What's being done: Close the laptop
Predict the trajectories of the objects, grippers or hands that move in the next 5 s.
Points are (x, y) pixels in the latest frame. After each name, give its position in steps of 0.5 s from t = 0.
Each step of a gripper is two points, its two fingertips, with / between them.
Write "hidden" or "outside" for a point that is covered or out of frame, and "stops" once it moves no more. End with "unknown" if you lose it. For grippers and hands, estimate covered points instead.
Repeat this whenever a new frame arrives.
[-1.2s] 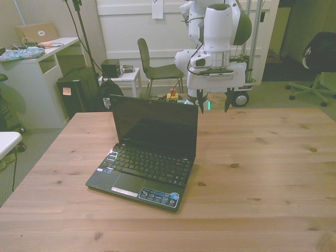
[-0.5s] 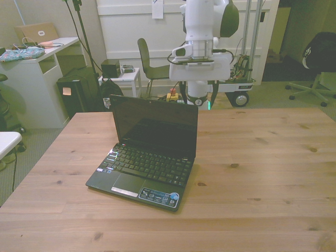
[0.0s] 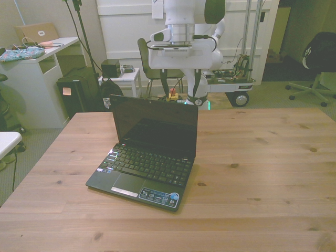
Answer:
black laptop: (147, 154) (147, 154) (147, 154) (147, 154) (147, 154) (146, 155) (145, 158) (146, 161) (146, 164) (146, 166) (144, 174)
gripper: (171, 94)/(194, 95) (152, 98)/(175, 100) (148, 98)/(169, 100) (147, 97)/(159, 98) (144, 99)/(145, 99) (131, 106)/(131, 106) (120, 113)/(120, 113) (106, 122)/(106, 122) (117, 121)/(117, 121) (114, 114)/(114, 114) (113, 142)/(113, 142)

